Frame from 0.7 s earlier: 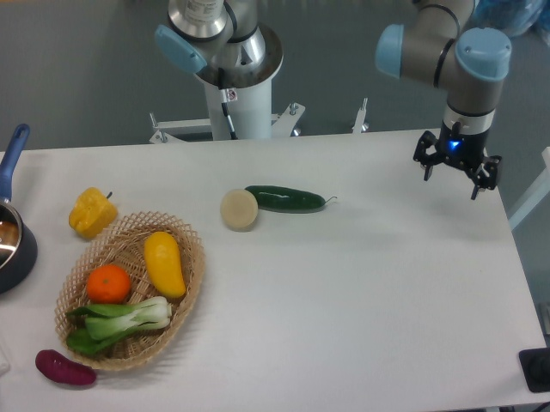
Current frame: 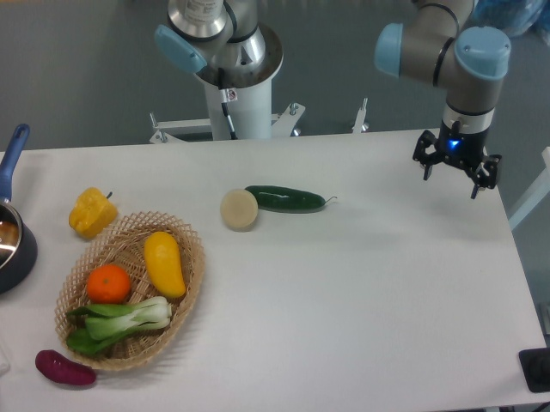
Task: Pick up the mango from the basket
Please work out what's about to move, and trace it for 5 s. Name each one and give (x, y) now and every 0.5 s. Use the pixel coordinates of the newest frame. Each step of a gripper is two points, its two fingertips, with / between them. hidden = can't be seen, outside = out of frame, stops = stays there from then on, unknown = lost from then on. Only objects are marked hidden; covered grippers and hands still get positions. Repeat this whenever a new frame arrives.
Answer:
gripper: (473, 195)/(430, 178) (443, 206)/(398, 194) (367, 214)/(322, 201) (278, 232)/(232, 219) (200, 265)/(151, 257) (191, 261)/(144, 254) (186, 262)/(139, 258) (182, 265)/(138, 259) (186, 267)/(145, 262) (170, 270)/(158, 269) (167, 273)/(153, 271)

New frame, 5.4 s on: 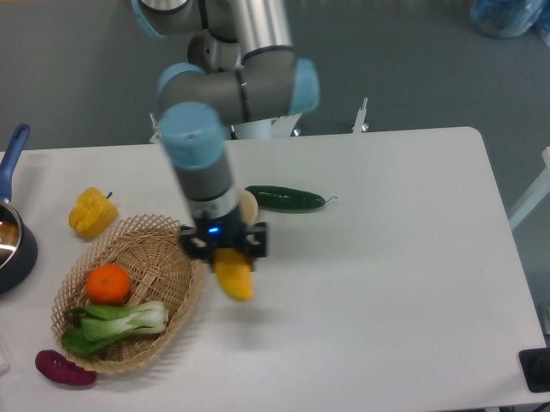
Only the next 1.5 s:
yellow mango: (231, 268) (367, 235) (425, 228) (448, 218)
gripper: (237, 271)/(222, 272) (370, 236)/(354, 238) (431, 230)/(416, 230) (456, 220)/(439, 217)

